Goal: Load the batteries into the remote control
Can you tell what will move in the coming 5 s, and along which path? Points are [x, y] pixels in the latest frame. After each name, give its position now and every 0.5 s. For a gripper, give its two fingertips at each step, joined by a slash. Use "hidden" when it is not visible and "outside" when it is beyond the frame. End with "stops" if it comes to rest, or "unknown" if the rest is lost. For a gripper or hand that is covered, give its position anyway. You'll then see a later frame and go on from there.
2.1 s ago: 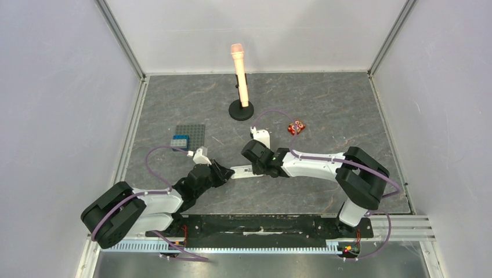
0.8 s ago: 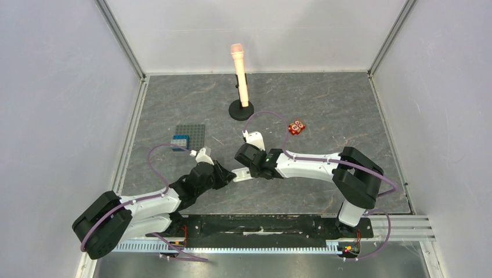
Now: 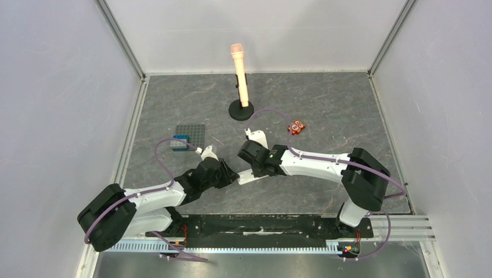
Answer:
white remote control: [253, 175] [253, 175] [253, 175] [253, 175] [253, 175] [253, 175] [253, 171] hidden hidden hidden [264, 172]
small white battery cover: [258, 173] [258, 173] [258, 173] [258, 173] [258, 173] [258, 172] [258, 171] hidden hidden hidden [268, 170]
robot's left gripper: [234, 177]/[238, 175] [234, 178]/[238, 176] [235, 178]/[241, 175] [236, 178]/[242, 175] [237, 177]/[243, 175] [239, 177]/[242, 175] [240, 171]/[243, 169] [242, 169]/[245, 167] [245, 174]/[245, 174] [237, 168]/[242, 166] [240, 176]/[249, 174]
robot's right gripper: [258, 170]/[263, 168] [262, 169]/[266, 168] [261, 170]/[265, 169] [261, 170]/[265, 168] [261, 170]/[264, 169] [262, 171]/[263, 170] [262, 171]/[263, 171] [252, 172]/[253, 172] [243, 187]/[243, 187] [264, 163]/[271, 162] [273, 163]/[281, 160]

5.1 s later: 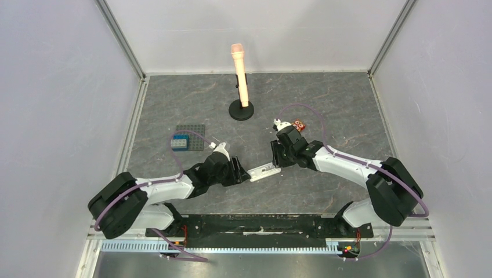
robot's left gripper: [241, 178]/[250, 176] [243, 177]/[251, 174] [246, 175]/[252, 173] [248, 174]/[252, 173] [248, 174]/[252, 173] [248, 174]/[252, 172] [249, 174]/[252, 173] [249, 172]/[252, 171] [249, 171]/[252, 170] stops
robot's right gripper: [274, 163]/[280, 161] [273, 167]/[278, 166] [273, 164]/[276, 163] [270, 164]/[272, 163] [272, 166]/[276, 165] [271, 166]/[275, 165] [271, 166]/[273, 166] [272, 168]/[274, 168] [272, 167]/[274, 167] [273, 170]/[275, 171] [270, 178]/[272, 179]

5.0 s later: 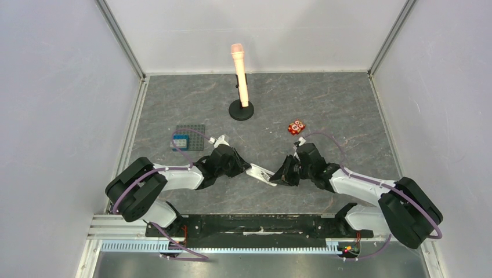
small white battery cover: [266, 176] [264, 182] [264, 182] [264, 184] hidden hidden [258, 160] [253, 163] [253, 162] [238, 154] [225, 151]
robot's left gripper: [248, 167]/[250, 166] [248, 167]/[249, 166] [241, 168]/[245, 167] [237, 160]/[243, 158] [232, 162]/[239, 160] [232, 160]/[239, 159] [245, 149]/[250, 148] [253, 154]/[255, 154] [252, 159]/[252, 159] [230, 149]/[230, 149] [223, 149]/[223, 149]
robot's right gripper: [270, 180]/[271, 180] [269, 171]/[271, 173] [264, 178]/[274, 177] [262, 184]/[275, 183] [261, 181]/[267, 181] [265, 171]/[269, 171] [259, 163]/[262, 161] [253, 165]/[255, 162] [252, 166]/[255, 161] [262, 162]/[265, 160] [265, 169]/[269, 168]

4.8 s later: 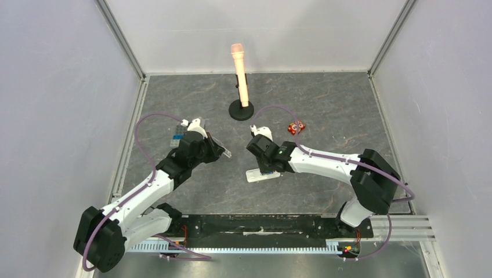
small white battery cover: [225, 151] [225, 151] [224, 151] [224, 151] [224, 151] [224, 151] [228, 153] [234, 154] [237, 155] [240, 156] [243, 155]
robot's left gripper: [223, 149]/[223, 149] [222, 149]/[222, 149] [221, 148]/[221, 148] [221, 149]/[221, 149] [221, 149]/[221, 149] [221, 148]/[221, 148] [222, 148]/[222, 148] [232, 150]/[232, 150] [234, 151]/[234, 151] [236, 153]/[236, 153] [239, 153]/[239, 153]
robot's right gripper: [263, 167]/[267, 165] [267, 172]/[271, 170] [266, 172]/[270, 171] [265, 172]/[268, 172] [266, 173]/[268, 173] [266, 171]/[268, 171] [271, 152]/[276, 152] [286, 164]/[289, 165] [277, 175]/[280, 175] [269, 172]/[276, 172] [249, 160]/[258, 164]

